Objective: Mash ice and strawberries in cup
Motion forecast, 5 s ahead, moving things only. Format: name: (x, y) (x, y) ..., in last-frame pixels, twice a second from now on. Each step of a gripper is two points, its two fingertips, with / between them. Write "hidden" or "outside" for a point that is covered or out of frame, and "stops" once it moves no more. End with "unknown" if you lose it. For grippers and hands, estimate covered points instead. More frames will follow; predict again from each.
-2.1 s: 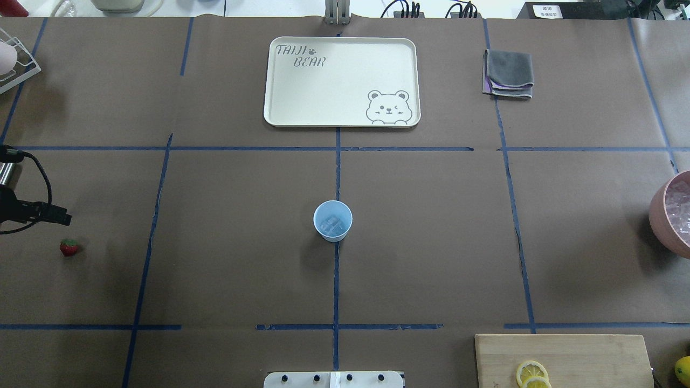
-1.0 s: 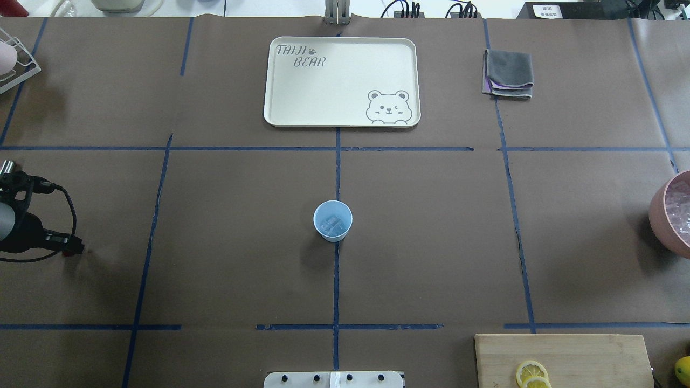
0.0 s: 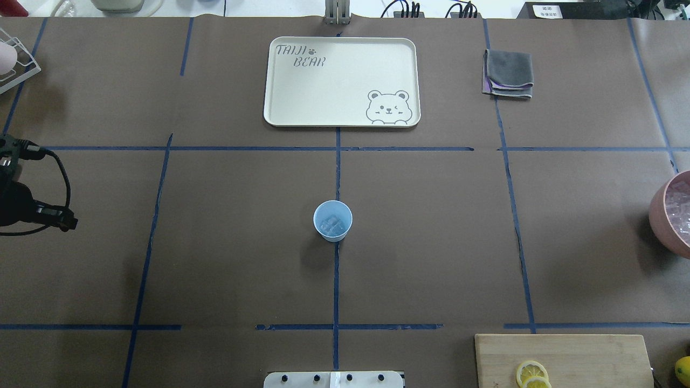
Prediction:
red strawberry: (65, 224) (115, 184) (198, 175) (293, 193) (332, 204) (337, 216) (341, 223) stops
robot's left gripper: (64, 221)/(78, 223) (108, 179)/(124, 181) (198, 171)/(216, 172) (293, 193)/(309, 191) (326, 206)/(341, 204) (326, 211)/(343, 209) (308, 207)/(352, 204) (229, 182)/(274, 187) (98, 134)/(141, 145) outside/(7, 139) outside

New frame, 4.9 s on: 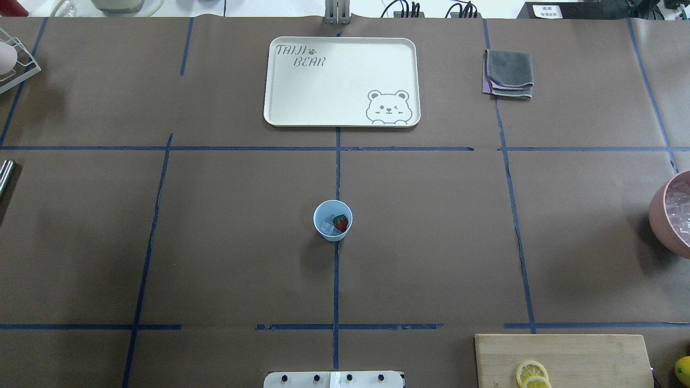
steel muddler with black tip: (1, 183) (1, 183) (1, 183) (1, 183) (2, 183) (3, 184) (5, 181) (22, 137) (82, 81) (153, 48) (221, 69)
robot's left gripper: outside outside outside/(24, 184) outside/(25, 188) outside/(23, 189) outside/(20, 190) (5, 182)/(15, 184) (30, 124)/(39, 128) (90, 52)/(99, 57) (162, 22)/(168, 29) (242, 46)/(246, 57)

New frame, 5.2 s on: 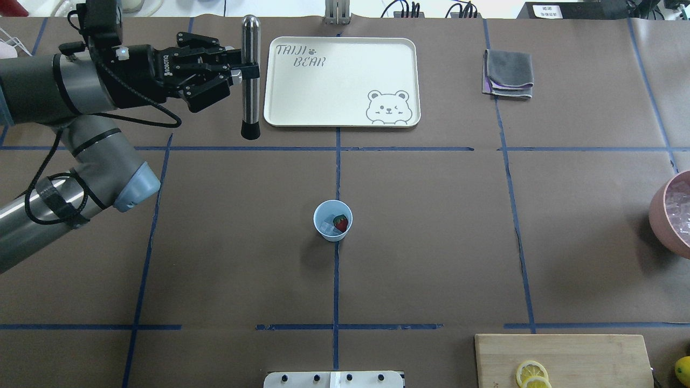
steel muddler with black tip: (250, 78) (292, 135) (320, 183) (331, 201) (335, 197) (337, 202) (338, 208) (339, 189) (344, 164) (312, 149) (250, 141)
robot's left gripper: (258, 57)/(261, 69) (299, 115)/(302, 129) (332, 180)/(336, 195) (337, 186)/(342, 200) (342, 180)/(348, 193) (341, 187)/(347, 200) (343, 194)/(349, 207) (345, 174)/(351, 187) (351, 142)/(358, 156) (349, 131)/(358, 144) (302, 130)/(311, 143)

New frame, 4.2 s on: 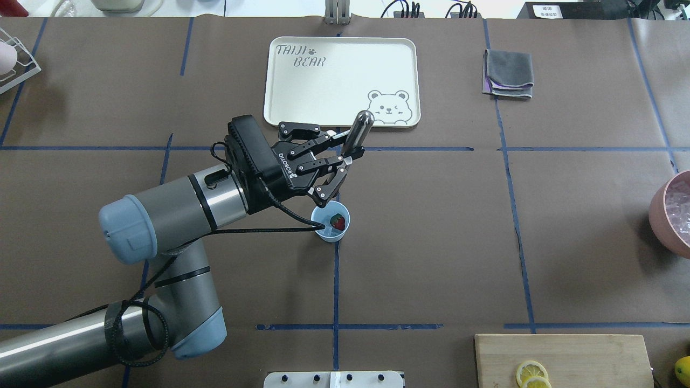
steel muddler with black tip: (347, 154) (285, 146) (222, 137) (154, 129) (69, 125) (7, 135) hidden hidden (0, 168) (2, 184) (2, 190)
robot's left gripper: (355, 134)/(363, 148) (332, 130)/(342, 144) (272, 125)/(282, 137) (172, 107)/(182, 118) (79, 100)/(92, 109) (3, 132)/(18, 137) outside outside/(4, 174) outside/(7, 184) outside/(6, 189) outside/(19, 189)

